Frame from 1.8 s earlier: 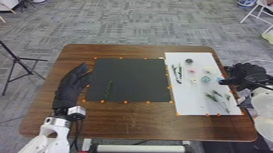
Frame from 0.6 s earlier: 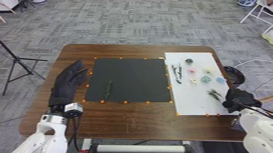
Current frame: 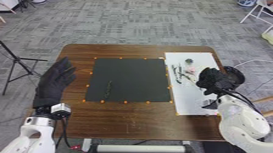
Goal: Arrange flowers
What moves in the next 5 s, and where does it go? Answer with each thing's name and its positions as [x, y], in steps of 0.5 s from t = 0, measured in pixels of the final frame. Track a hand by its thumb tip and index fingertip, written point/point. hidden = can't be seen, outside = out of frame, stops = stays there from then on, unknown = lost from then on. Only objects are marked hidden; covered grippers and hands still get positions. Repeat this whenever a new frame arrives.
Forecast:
branched light green sprig: [190, 77] [149, 71] [136, 85] [127, 87] [119, 88] stops
left: [57, 70]/[67, 57] [64, 93]/[74, 81] [61, 91]/[71, 79] [64, 88]/[75, 76] [67, 86]/[78, 74] [67, 86]/[78, 74] [67, 86]/[78, 75] [66, 87]/[76, 76] [57, 90]/[66, 78] [54, 92]/[63, 80] [55, 92]/[64, 80]
right: [197, 84]/[200, 78] [154, 76]/[157, 70] [142, 90]/[141, 83] [132, 90]/[133, 84] [125, 91]/[126, 84] [122, 91]/[125, 84] [119, 91]/[123, 83] [119, 86]/[126, 75] [130, 98]/[122, 86] [135, 98]/[124, 84] [134, 93]/[134, 79]

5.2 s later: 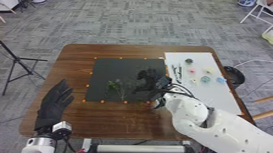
dark green forked sprig: [177, 74] [177, 74] [177, 74] [176, 73] [176, 72] [176, 72] [170, 76] [161, 82] [151, 88] [147, 90] [143, 90]
right: [133, 91]/[137, 77] [153, 86]/[161, 75] [173, 81]/[184, 72] [175, 80]/[186, 70] [173, 78]/[181, 69] [170, 75]/[178, 68] [164, 79]/[170, 71] [157, 88]/[160, 77] [149, 96]/[150, 83] [145, 96]/[148, 84] [142, 95]/[144, 83]

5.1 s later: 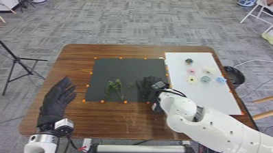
left: [58, 89]/[68, 77] [58, 89]/[68, 77] [58, 89]/[67, 77] [58, 89]/[67, 77] [57, 90]/[66, 78] [63, 85]/[73, 74] [70, 79]/[81, 68] [78, 73]/[90, 63] [85, 51]/[99, 40] [91, 29]/[107, 17] [97, 26]/[114, 14]
right: [141, 94]/[143, 83] [141, 92]/[146, 82] [142, 91]/[149, 81] [155, 86]/[162, 76] [187, 79]/[191, 67] [188, 77]/[190, 66] [182, 77]/[182, 67] [176, 77]/[174, 69] [133, 80]/[130, 72] [90, 84]/[87, 77] [94, 83]/[89, 77]

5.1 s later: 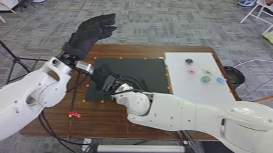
cream white flower: hidden [91, 84] [89, 87] [87, 89] stops
left: [98, 26]/[115, 14] [98, 26]/[115, 14] [90, 23]/[107, 10] [84, 23]/[101, 8] [86, 27]/[102, 14] [87, 32]/[104, 20] [88, 32]/[104, 20] [88, 32]/[104, 20] [88, 32]/[105, 20] [89, 32]/[105, 20] [87, 32]/[103, 20]
right: [95, 83]/[90, 76] [93, 88]/[87, 79] [94, 90]/[87, 80] [96, 92]/[90, 81] [105, 92]/[102, 81] [114, 93]/[114, 82] [112, 93]/[113, 82] [109, 95]/[110, 83] [106, 97]/[106, 86] [104, 98]/[104, 86] [110, 97]/[109, 86]

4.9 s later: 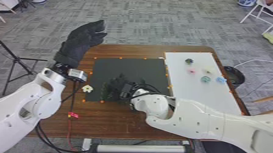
left: [87, 32]/[103, 20] [86, 32]/[102, 20] [86, 32]/[102, 21] [86, 32]/[102, 20] [86, 32]/[102, 20] [86, 31]/[102, 20] [88, 30]/[104, 18] [90, 27]/[107, 16] [93, 26]/[110, 14] [94, 25]/[111, 13] [91, 26]/[108, 14]
right: [108, 97]/[108, 85] [115, 98]/[113, 86] [119, 99]/[118, 88] [119, 99]/[118, 88] [119, 99]/[118, 88] [119, 96]/[113, 84] [110, 91]/[102, 81] [97, 87]/[90, 80] [94, 90]/[88, 84] [91, 93]/[87, 88] [94, 94]/[90, 88]

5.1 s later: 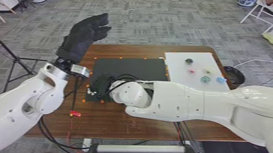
teal flower: [206, 79] [206, 79] [206, 79] [206, 79] hidden hidden hidden hidden [154, 66] [123, 70] [104, 73]
left: [90, 26]/[107, 14] [89, 28]/[106, 16] [76, 32]/[91, 18] [73, 47]/[86, 35] [75, 56]/[87, 45] [74, 55]/[87, 44] [77, 53]/[89, 41] [79, 50]/[92, 38] [82, 48]/[95, 35] [81, 32]/[96, 19] [82, 22]/[99, 9]
right: [95, 93]/[90, 88] [98, 94]/[91, 87] [112, 75]/[105, 62] [167, 65]/[167, 51] [200, 69]/[205, 56] [200, 77]/[206, 67] [187, 77]/[191, 67] [171, 74]/[172, 64] [155, 71]/[154, 61] [124, 74]/[120, 63] [106, 77]/[100, 66]

